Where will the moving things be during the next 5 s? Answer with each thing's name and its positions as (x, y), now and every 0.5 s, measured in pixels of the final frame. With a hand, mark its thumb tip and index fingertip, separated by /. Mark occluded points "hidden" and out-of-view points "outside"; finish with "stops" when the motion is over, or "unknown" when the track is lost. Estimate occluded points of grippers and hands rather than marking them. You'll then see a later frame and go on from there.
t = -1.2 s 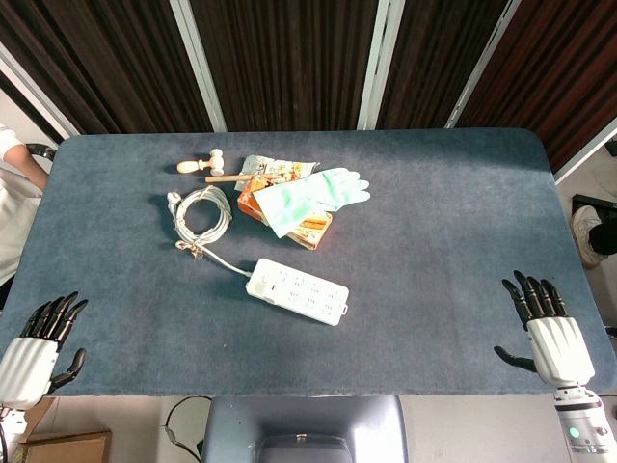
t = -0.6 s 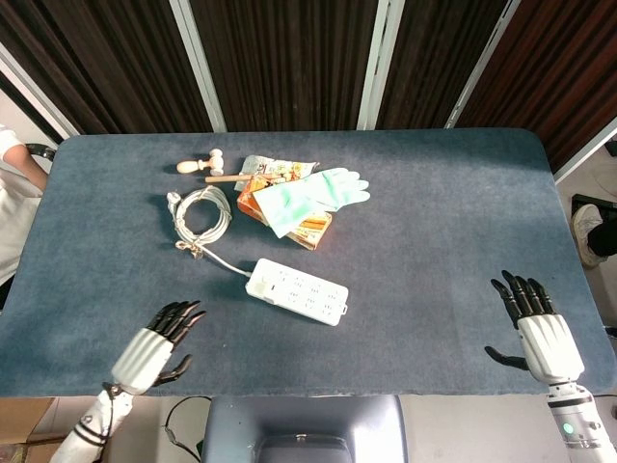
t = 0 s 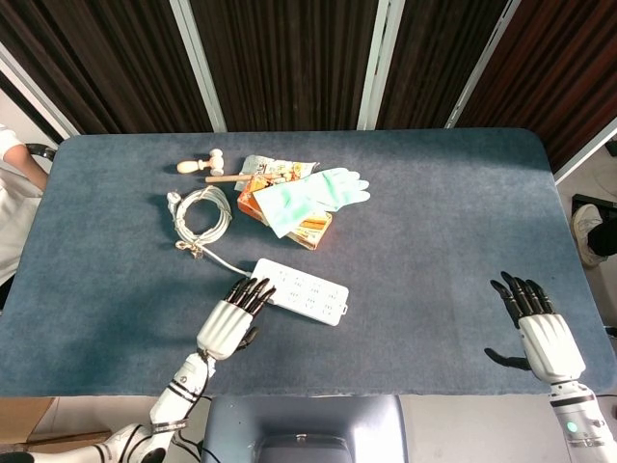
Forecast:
small white charger plug: (261, 287) hidden hidden hidden hidden hidden hidden hidden hidden hidden (277, 277)
left robot hand: (256, 328)/(276, 288) (272, 313)/(291, 275) (281, 308)/(300, 270) (282, 305)/(298, 269) (282, 303)/(294, 273) (283, 302)/(293, 276) (285, 302)/(294, 278) (286, 302)/(295, 279) (285, 300)/(293, 277) (283, 299)/(290, 277) (284, 286)/(289, 265)
right robot hand: (485, 349)/(491, 281) (486, 351)/(491, 282) (488, 352)/(492, 283) (488, 354)/(492, 284) (486, 356)/(490, 285) (478, 358)/(477, 289) (421, 355)/(407, 298) (351, 349)/(324, 308) (339, 326)/(311, 302) (336, 326)/(307, 300) (339, 328)/(311, 304)

